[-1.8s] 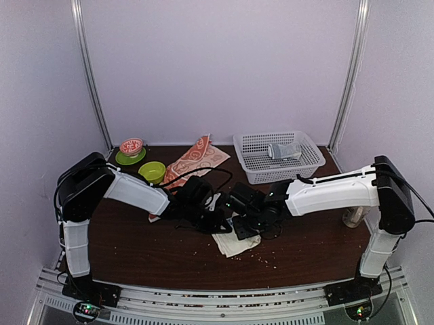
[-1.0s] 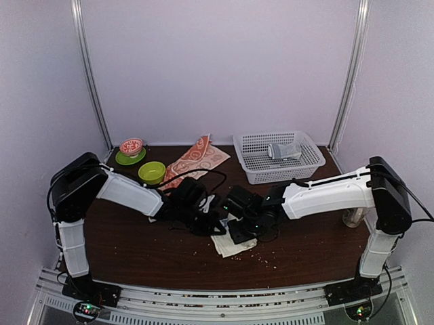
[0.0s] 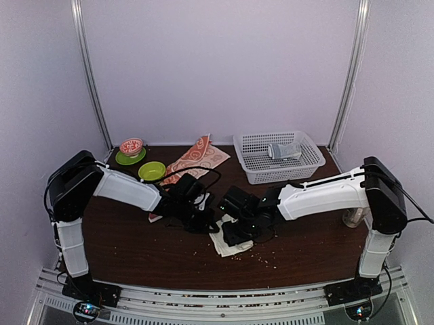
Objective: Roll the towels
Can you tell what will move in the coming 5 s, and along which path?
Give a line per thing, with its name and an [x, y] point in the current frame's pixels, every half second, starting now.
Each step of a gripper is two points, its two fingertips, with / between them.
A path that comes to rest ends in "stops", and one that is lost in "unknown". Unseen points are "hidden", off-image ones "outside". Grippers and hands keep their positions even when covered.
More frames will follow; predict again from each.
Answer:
white towel: [230, 236] [227, 235] [223, 235] [222, 234] [223, 233] [223, 232] [224, 232] [222, 232] [220, 232] [225, 230] [244, 230]
robot's left gripper: [218, 231]/[218, 231] [214, 231]/[214, 231] [216, 219]/[216, 219] [221, 224]/[221, 224] [222, 222]/[222, 222] [222, 222]/[222, 222] [222, 222]/[222, 222] [222, 222]/[222, 222] [222, 222]/[222, 222] [220, 222]/[221, 222] [213, 227]/[214, 227]
robot's right gripper: [224, 240]/[237, 237] [216, 242]/[229, 239] [211, 240]/[226, 238] [209, 239]/[225, 237] [217, 237]/[235, 234] [236, 240]/[253, 237] [239, 237]/[257, 233] [229, 223]/[243, 226] [224, 234]/[236, 237] [230, 237]/[232, 237] [262, 231]/[265, 230]

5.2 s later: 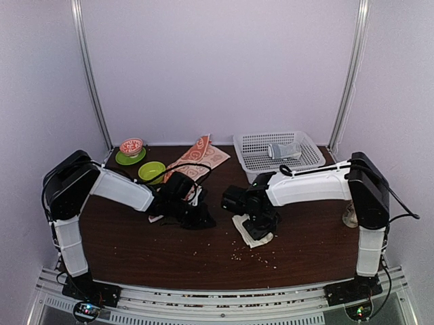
robot's left gripper: [214, 225]/[215, 224] [223, 214]/[224, 214] [240, 217]/[241, 216] [244, 220]/[245, 219] [244, 219]/[244, 219] [244, 219]/[244, 218] [245, 218]/[245, 218] [244, 218]/[244, 218] [239, 218]/[239, 218] [251, 207]/[251, 207] [251, 217]/[251, 217]
robot's right gripper: [264, 231]/[266, 230] [265, 229]/[267, 227] [263, 228]/[265, 227] [259, 230]/[261, 228] [246, 237]/[257, 228] [249, 228]/[263, 222] [269, 221]/[282, 220] [263, 225]/[276, 226] [255, 226]/[269, 226] stops

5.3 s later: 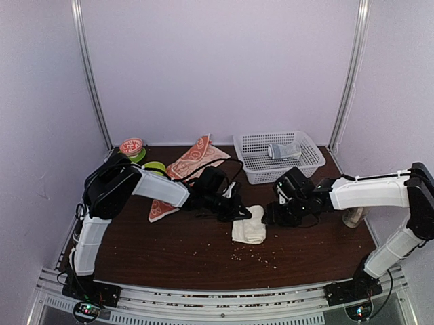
white towel: [249, 225] [248, 225] [247, 224] [245, 224] [243, 224] [240, 224] [237, 224] [235, 224] [232, 224] stops
robot's left gripper: [250, 217]/[250, 217] [250, 217]/[250, 217] [245, 217]/[248, 216] [236, 216]/[238, 215] [227, 221]/[228, 221] [230, 221]/[230, 221] [230, 222]/[230, 222] [229, 222]/[229, 222] [213, 228]/[219, 228] [223, 214]/[228, 214] [228, 215]/[231, 214]
robot's right gripper: [262, 221]/[276, 222] [262, 222]/[274, 225] [257, 219]/[270, 223] [255, 220]/[268, 223] [254, 220]/[266, 223] [248, 219]/[261, 221] [241, 219]/[255, 220] [234, 219]/[248, 221] [232, 222]/[246, 223] stops

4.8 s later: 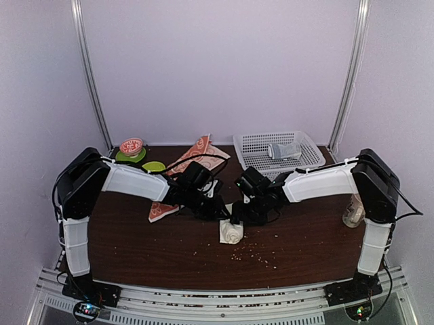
white towel: [231, 224] [230, 223] [230, 222] [229, 223] [230, 222] [229, 222] [229, 219] [228, 219] [226, 220] [228, 221] [252, 187]
robot's left gripper: [226, 218]/[230, 217] [229, 214]/[232, 212] [230, 213]/[232, 211] [229, 213]/[231, 212] [229, 214]/[231, 213] [227, 214]/[229, 213] [222, 217]/[223, 216] [222, 217]/[223, 216] [221, 219]/[222, 218] [220, 220]/[221, 220] [211, 215]/[212, 215]
robot's right gripper: [230, 222]/[245, 223] [231, 222]/[246, 223] [232, 224]/[246, 222] [227, 239]/[239, 234] [233, 219]/[249, 219] [233, 216]/[247, 222] [227, 213]/[242, 219] [225, 219]/[241, 225] [216, 222]/[232, 225] [223, 228]/[227, 229] [249, 196]/[253, 196]

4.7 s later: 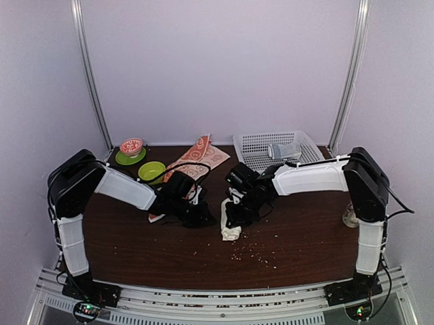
white towel: [231, 221] [272, 156] [290, 148] [286, 141] [289, 152] [288, 158] stops
robot's left gripper: [215, 223]/[216, 223] [209, 208]/[211, 207] [206, 210]/[209, 210] [206, 213]/[208, 213] [206, 216]/[208, 215] [207, 215]/[209, 214] [206, 215]/[208, 214] [206, 215]/[208, 214] [206, 215]/[208, 214] [206, 215]/[208, 214] [185, 188]/[196, 186]
robot's right gripper: [229, 226]/[232, 226] [269, 161]/[273, 162] [287, 142]/[290, 145] [286, 137]/[287, 140] [287, 151]/[289, 153] [286, 158]/[288, 160] [283, 156]/[285, 159] [280, 157]/[287, 165] [278, 152]/[291, 168] [281, 134]/[295, 151] [273, 117]/[294, 126]

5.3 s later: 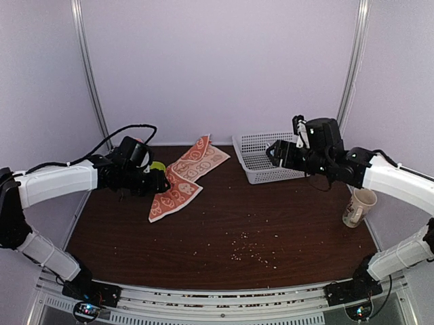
orange patterned towel: [186, 177] [186, 177] [186, 178] [189, 179] [197, 196] [200, 239] [200, 250] [199, 250] [201, 244] [224, 214] [233, 231]
robot's left gripper: [155, 190]/[170, 186] [172, 190]/[188, 191] [190, 192]/[203, 195] [194, 192]/[194, 192] [183, 184]/[183, 184] [141, 239]/[142, 239] [140, 237]/[140, 237] [140, 236]/[141, 236] [138, 232]/[138, 232] [140, 197]/[141, 198] [142, 220]/[142, 220]
robot's right gripper: [267, 150]/[288, 155] [267, 179]/[287, 181] [277, 176]/[298, 178] [283, 173]/[304, 175] [306, 163]/[326, 168] [271, 207]/[290, 210] [254, 221]/[267, 224] [250, 228]/[258, 229] [260, 221]/[260, 221] [305, 171]/[305, 171] [340, 170]/[340, 170]

